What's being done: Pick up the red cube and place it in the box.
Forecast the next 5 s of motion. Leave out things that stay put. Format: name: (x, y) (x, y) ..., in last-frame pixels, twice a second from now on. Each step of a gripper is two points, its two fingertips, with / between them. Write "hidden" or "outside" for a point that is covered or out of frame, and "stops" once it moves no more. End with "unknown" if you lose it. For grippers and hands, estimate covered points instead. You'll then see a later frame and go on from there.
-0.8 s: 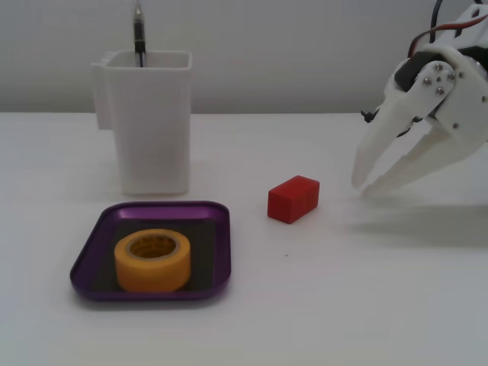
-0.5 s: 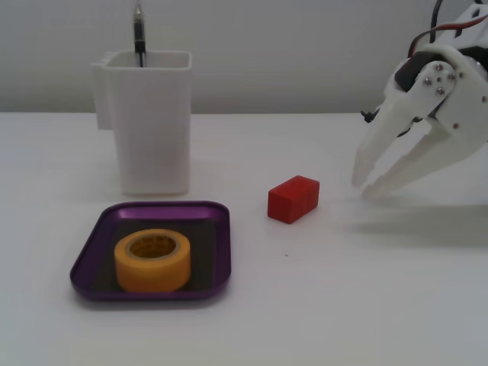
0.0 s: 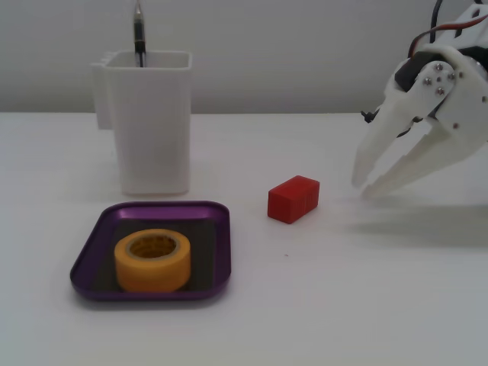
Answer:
red block: (293, 199) (293, 199) (293, 199) (293, 199) (293, 199) (293, 199) (293, 199) (290, 191) (263, 133) (206, 166) (172, 173)
white robot gripper: (356, 185)/(364, 194) (347, 178)/(355, 189) (333, 160)/(346, 178) (315, 106)/(336, 137) (292, 34)/(323, 81) (272, 108)/(316, 145) (259, 173)/(312, 200) (271, 185)/(315, 206) (247, 124)/(284, 155) (186, 158)/(228, 185) (152, 172)/(193, 189)

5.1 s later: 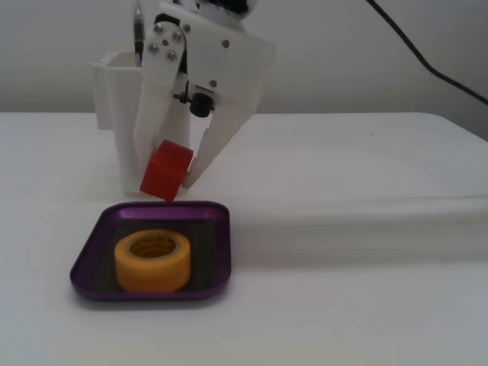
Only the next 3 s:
red block: (166, 171) (184, 180) (191, 184) (183, 201) (175, 217) stops
white robot gripper: (146, 172)/(186, 187) (163, 180)/(203, 193) (170, 184)/(210, 196) (159, 174)/(208, 187) (133, 40)/(204, 61) outside (328, 43)/(364, 104)

